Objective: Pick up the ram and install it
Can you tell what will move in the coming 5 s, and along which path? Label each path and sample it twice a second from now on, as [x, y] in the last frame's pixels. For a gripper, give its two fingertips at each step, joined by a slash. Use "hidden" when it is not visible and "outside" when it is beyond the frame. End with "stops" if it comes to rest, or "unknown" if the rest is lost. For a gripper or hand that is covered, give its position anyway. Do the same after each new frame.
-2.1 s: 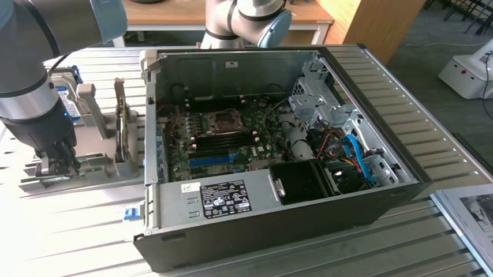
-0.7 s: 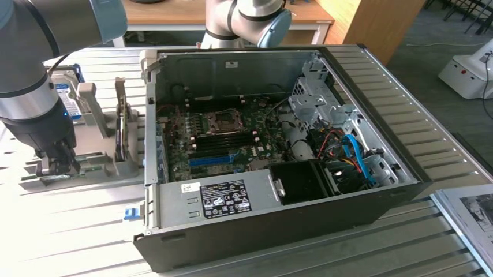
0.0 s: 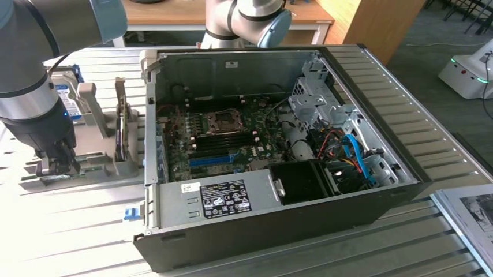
green RAM stick: [62, 175] [62, 175] [62, 175] [62, 175] [62, 175] [62, 175] [61, 173] [59, 171] [58, 169] [56, 167] [54, 164]
black robot gripper: [75, 175]/[75, 172] [75, 175]/[75, 172] [75, 175]/[75, 172] [74, 175]/[75, 172] [74, 175]/[74, 172] [73, 174]/[74, 171] [71, 172]/[72, 169] [70, 170]/[70, 167] [68, 168]/[69, 165] [66, 165]/[67, 162] [64, 163]/[65, 160]

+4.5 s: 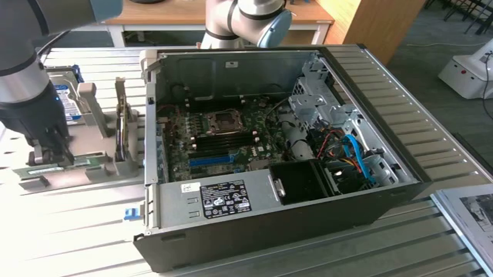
green RAM stick: [56, 167] [54, 164] [52, 162] [50, 159] [48, 156] [46, 154] [44, 151] [42, 149] [41, 147] [39, 145] [38, 143]
black robot gripper: [66, 165]/[67, 162] [64, 163]/[65, 160] [61, 160]/[62, 157] [59, 158]/[60, 154] [57, 155]/[58, 152] [55, 152]/[56, 149] [53, 150]/[54, 147] [52, 147]/[52, 144] [50, 145]/[51, 142] [48, 143]/[49, 140] [46, 140]/[47, 137]

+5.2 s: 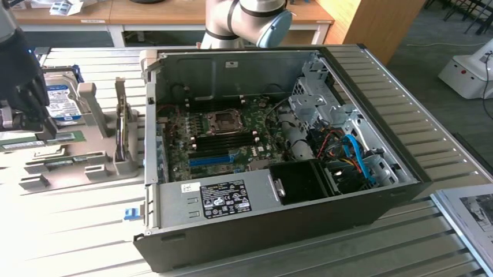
green RAM stick: [37, 142] [35, 138] [32, 135] [30, 132] [28, 129] [26, 125] [24, 122] [21, 119] [19, 115] [17, 112] [15, 109]
black robot gripper: [45, 139]/[46, 136] [43, 136]/[44, 133] [41, 133]/[42, 130] [38, 129]/[39, 126] [36, 126]/[36, 123] [34, 123]/[35, 120] [31, 119]/[32, 116] [28, 116]/[29, 113] [26, 112]/[27, 109] [24, 109]/[25, 106] [22, 106]/[22, 103]

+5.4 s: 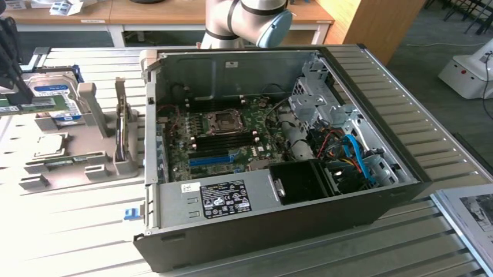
green RAM stick: [14, 107] [14, 107] [17, 107] [21, 107] [26, 106] [30, 106] [35, 105] [39, 105] [42, 105] [46, 105] [50, 105]
black robot gripper: [20, 104]/[21, 101] [21, 104]/[22, 101] [24, 104]/[25, 101] [28, 103]/[28, 100] [32, 103]/[33, 100] [37, 103]/[38, 99] [42, 102]/[43, 99] [47, 102]/[48, 99] [52, 101]/[53, 98] [57, 101]/[58, 98] [62, 101]/[63, 98]

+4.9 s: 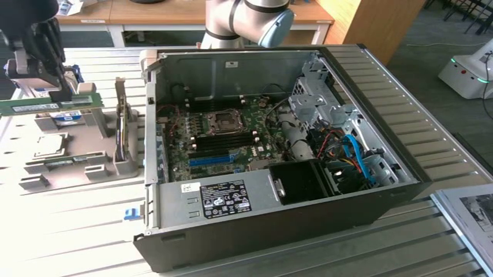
green RAM stick: [49, 105] [54, 104] [58, 103] [63, 103] [70, 103] [76, 102] [82, 102] [88, 102] [94, 102] [100, 101] [105, 101]
black robot gripper: [61, 101]/[62, 98] [66, 101]/[67, 97] [72, 100]/[72, 97] [77, 100]/[78, 97] [84, 100]/[85, 97] [91, 99]/[92, 96] [97, 99]/[98, 96] [103, 99]/[103, 96] [108, 99]/[109, 95] [114, 98]/[114, 95] [119, 98]/[120, 95]

